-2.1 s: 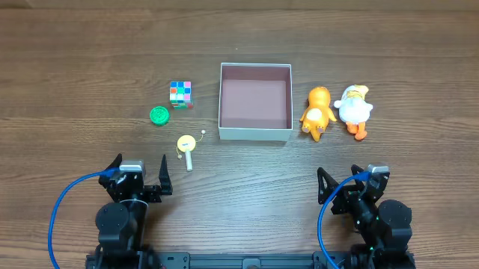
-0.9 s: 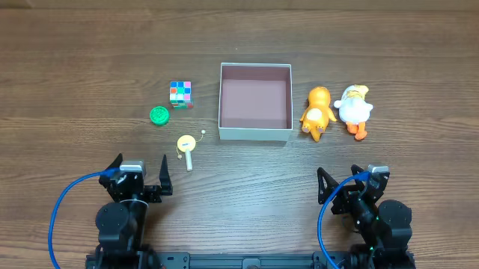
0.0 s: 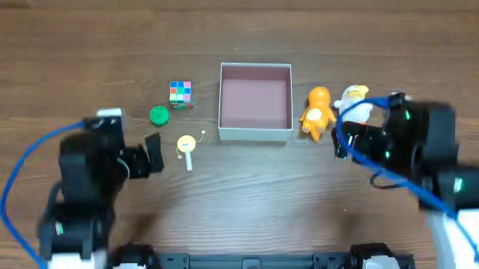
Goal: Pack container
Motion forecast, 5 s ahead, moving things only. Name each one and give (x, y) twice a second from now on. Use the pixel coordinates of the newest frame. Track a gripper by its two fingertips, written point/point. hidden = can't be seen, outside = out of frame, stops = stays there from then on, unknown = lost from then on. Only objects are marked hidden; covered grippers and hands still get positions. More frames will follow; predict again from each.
orange animal toy: (318, 113) (318, 113) (317, 115) (281, 110) (244, 106) (235, 108) (235, 108) (235, 107) (236, 107) (243, 106) (245, 106)
white plush duck: (354, 111) (354, 111) (354, 111) (354, 111) (354, 111) (354, 111) (353, 110) (332, 104) (280, 93) (271, 98) (272, 100)
robot's left gripper: (113, 138)/(157, 135) (127, 126)/(166, 120) (127, 126)/(166, 121) (127, 126)/(166, 121) (127, 126)/(166, 121) (127, 126)/(166, 121) (127, 126)/(166, 121) (127, 126)/(166, 120) (127, 126)/(166, 120) (127, 126)/(166, 120) (138, 122)/(174, 113)
robot's right gripper: (333, 130)/(372, 136) (308, 101)/(341, 110) (313, 112)/(328, 116) (304, 68)/(305, 68) (241, 103)/(248, 104) (248, 79)/(268, 81) (353, 102)/(377, 114) (346, 109)/(348, 109) (274, 98)/(276, 98) (265, 76)/(304, 80) (373, 85)/(404, 110)

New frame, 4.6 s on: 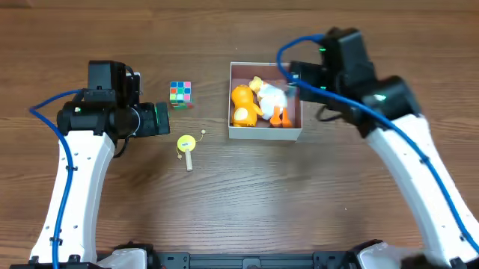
multicolored puzzle cube: (181, 95) (181, 95) (181, 95) (189, 96) (233, 103) (263, 109) (272, 115) (271, 120) stops
round green toy: (159, 116) (159, 116) (159, 116) (159, 116) (159, 116) (159, 116) (159, 116) (159, 116) (160, 116) (160, 116) (190, 104)
robot's left gripper: (127, 126)/(166, 121) (139, 114)/(175, 106) (162, 91)/(195, 91) (173, 95)/(190, 95) (208, 73)/(228, 76) (251, 108)/(275, 111) (260, 103)/(266, 104) (221, 109)/(237, 112) (142, 118)/(166, 114) (147, 117)/(173, 115) (153, 115)/(169, 114)
robot's right gripper: (287, 76)/(328, 82) (371, 85)/(401, 110) stops

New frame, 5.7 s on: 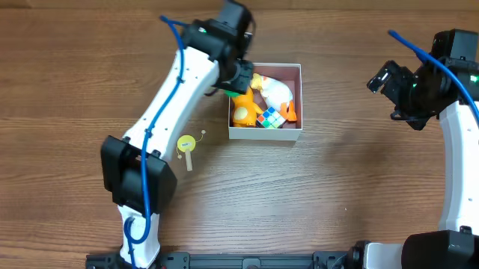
round green toy: (233, 87) (243, 92) (253, 98) (263, 103) stops
yellow rattle drum with handle: (187, 149) (188, 150) (189, 150) (189, 150) (217, 122) (244, 94) (260, 76) stops
robot's left gripper: (226, 82)/(243, 86) (234, 79)/(260, 82) (176, 134)/(198, 136) (189, 165)/(199, 164) (198, 115)/(202, 114) (249, 76)/(252, 77) (252, 72)/(254, 79) (216, 52)/(231, 66) (65, 129)/(125, 129) stops

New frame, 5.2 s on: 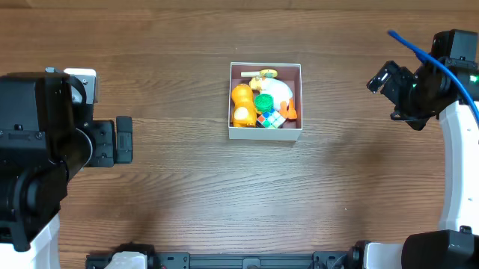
robot's left gripper: (66, 129)/(125, 129) (67, 128)/(126, 129) (67, 128)/(126, 129) (67, 128)/(126, 129) (67, 128)/(126, 129) (67, 128)/(126, 128) (68, 124)/(126, 124) (99, 115)/(150, 122) (124, 155)/(166, 160) (129, 158)/(169, 163) (129, 158)/(169, 163)
robot's right gripper: (369, 85)/(399, 110) (387, 74)/(431, 97) (382, 129)/(425, 143) (353, 161)/(394, 166) (344, 166)/(381, 170) (342, 170)/(380, 174) stops

